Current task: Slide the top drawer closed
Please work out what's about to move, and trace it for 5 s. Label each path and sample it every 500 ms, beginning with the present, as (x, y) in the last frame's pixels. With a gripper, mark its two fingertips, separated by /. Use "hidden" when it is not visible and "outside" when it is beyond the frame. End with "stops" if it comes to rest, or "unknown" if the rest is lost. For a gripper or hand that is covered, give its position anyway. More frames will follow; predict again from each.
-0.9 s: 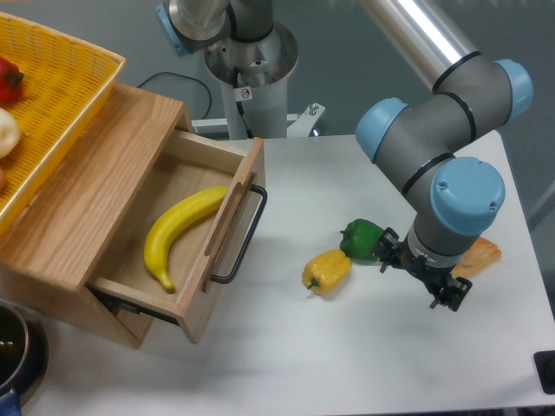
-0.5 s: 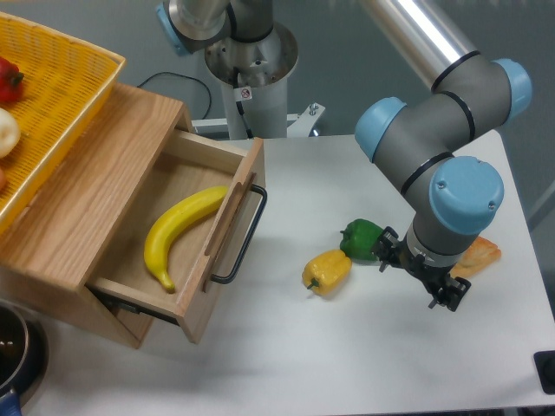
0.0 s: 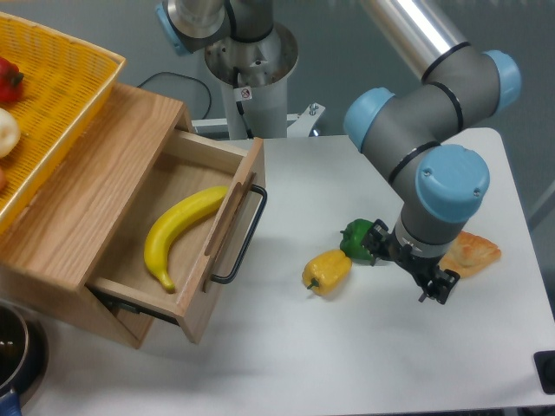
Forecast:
wooden drawer with black handle: (184, 232) (184, 232) (184, 232) (184, 232) (184, 232) (184, 232) (184, 232) (182, 232) (173, 229) (153, 222) (133, 215)
yellow banana: (175, 227) (175, 227) (175, 227) (175, 227) (175, 227) (175, 227) (175, 227) (174, 227) (164, 224) (145, 218) (130, 213)
gripper: (422, 294)/(377, 262) (406, 293)/(361, 264) (371, 285)/(337, 268) (335, 261)/(329, 259) (306, 253)/(306, 253) (290, 251)/(290, 251) (274, 248)/(274, 248) (258, 242)/(258, 242) (247, 239)/(247, 239) (226, 230)/(226, 230) (202, 229)/(202, 229)

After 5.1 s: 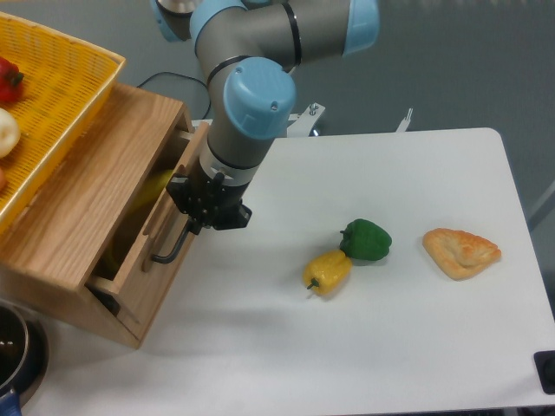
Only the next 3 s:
wooden drawer with black handle: (128, 213) (111, 207) (105, 205) (101, 204) stops
gripper: (196, 229)/(196, 229) (179, 224)/(179, 224) (173, 223)/(173, 223) (169, 221)/(169, 221) (166, 220)/(166, 220) (167, 221)/(167, 221) (238, 237)/(229, 234)

